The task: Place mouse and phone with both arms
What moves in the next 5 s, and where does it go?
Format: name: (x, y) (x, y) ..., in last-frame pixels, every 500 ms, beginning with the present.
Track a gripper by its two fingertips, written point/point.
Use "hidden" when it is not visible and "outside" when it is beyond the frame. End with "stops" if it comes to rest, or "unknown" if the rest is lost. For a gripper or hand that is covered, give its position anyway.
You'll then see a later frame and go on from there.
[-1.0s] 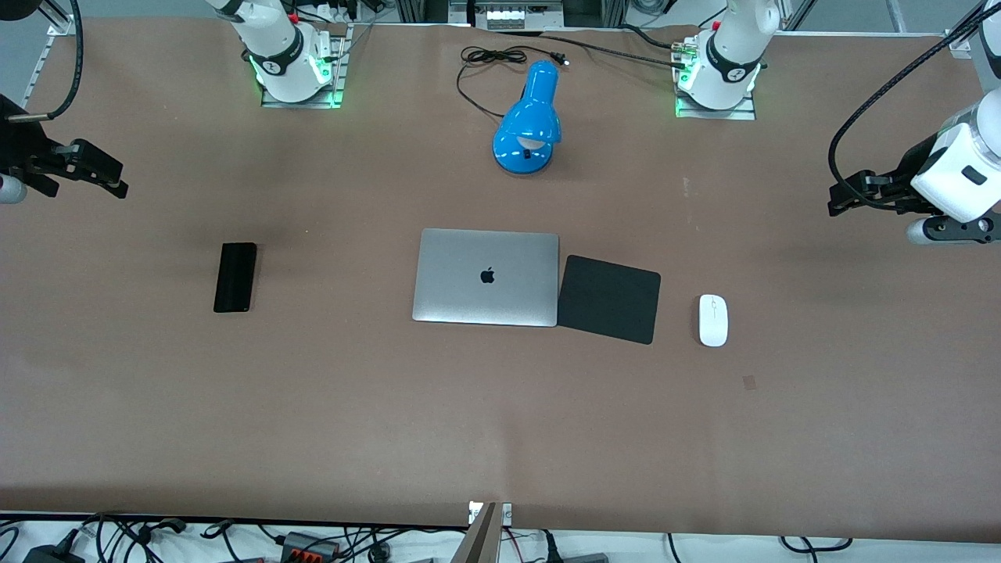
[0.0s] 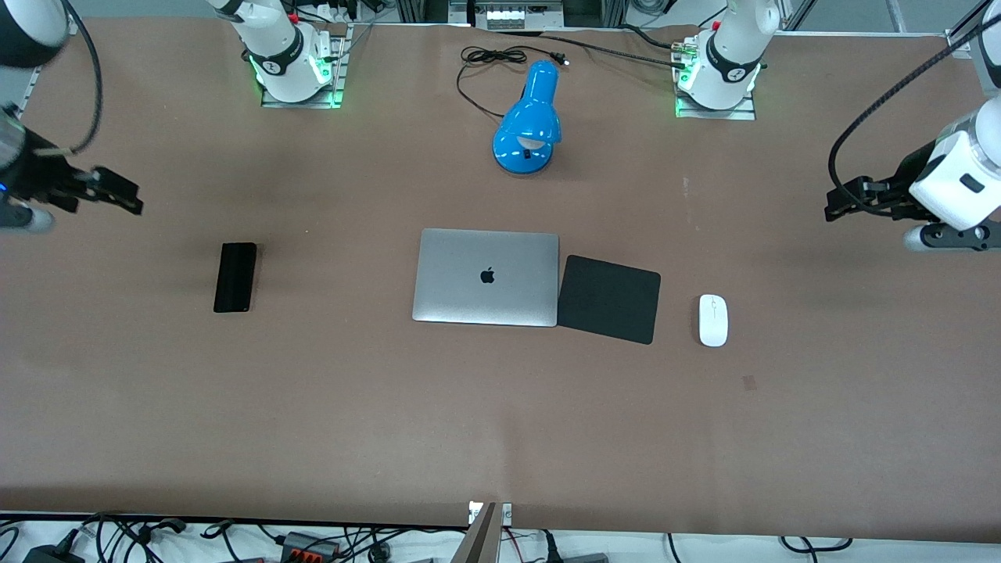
black phone: (236, 277) (236, 277) (236, 277) (236, 277) (236, 277) (236, 277) (236, 277) (236, 275) (243, 275) (322, 272) (371, 272)
white computer mouse: (713, 319) (713, 319) (713, 319) (713, 319) (713, 319) (713, 319) (713, 319) (713, 319) (713, 319) (684, 315) (651, 303)
robot's left gripper: (827, 217)/(888, 216) (811, 252)/(867, 254) (742, 322)/(788, 327) (704, 319)/(745, 327) (700, 316)/(740, 326) (696, 317)/(735, 327) (693, 316)/(729, 327) (695, 317)/(725, 326) (696, 318)/(722, 326) (670, 311)/(695, 322) (628, 298)/(655, 307)
robot's right gripper: (79, 208)/(138, 210) (142, 256)/(191, 258) (179, 277)/(222, 278) (207, 280)/(247, 281) (215, 273)/(253, 274) (217, 271)/(254, 272) (219, 271)/(252, 272) (221, 269)/(253, 268) (227, 271)/(262, 268) (305, 266)/(340, 267) (355, 263)/(387, 267)

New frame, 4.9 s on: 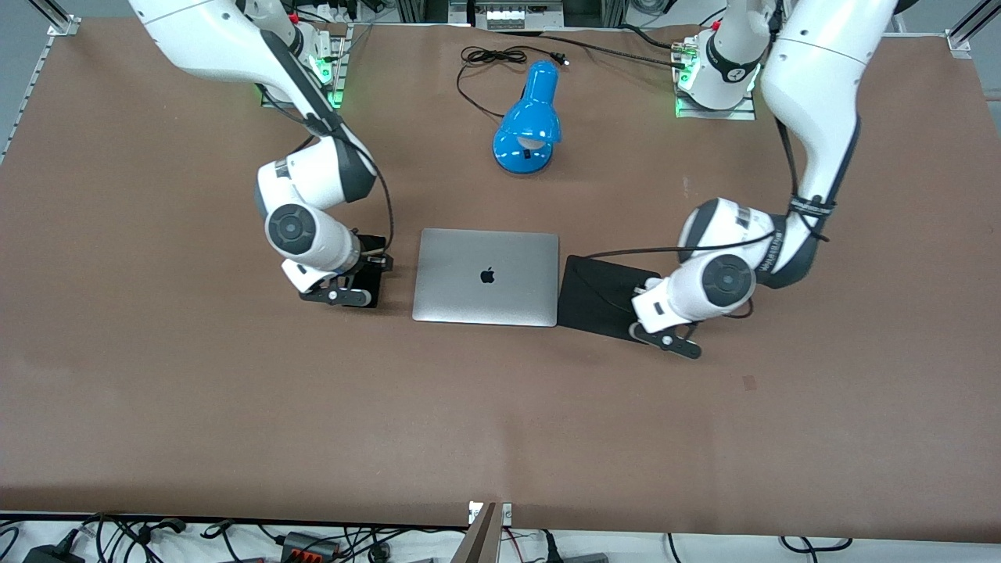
white computer mouse: (651, 303) hidden hidden (616, 294) stops
robot's left gripper: (637, 302)/(664, 311) (602, 287)/(628, 294) (601, 291)/(627, 297) (595, 292)/(635, 302) (646, 302)/(691, 307) (717, 282)/(767, 281) (793, 225)/(852, 220) (796, 220)/(855, 214) (797, 207)/(855, 201) stops
robot's right gripper: (349, 264)/(382, 267) (365, 261)/(397, 266) (369, 263)/(400, 268) (364, 264)/(402, 270) (351, 267)/(393, 274) (282, 278)/(334, 284) (177, 282)/(236, 286) (70, 287)/(133, 293) (13, 260)/(78, 265) (42, 231)/(104, 235) (52, 200)/(113, 203)

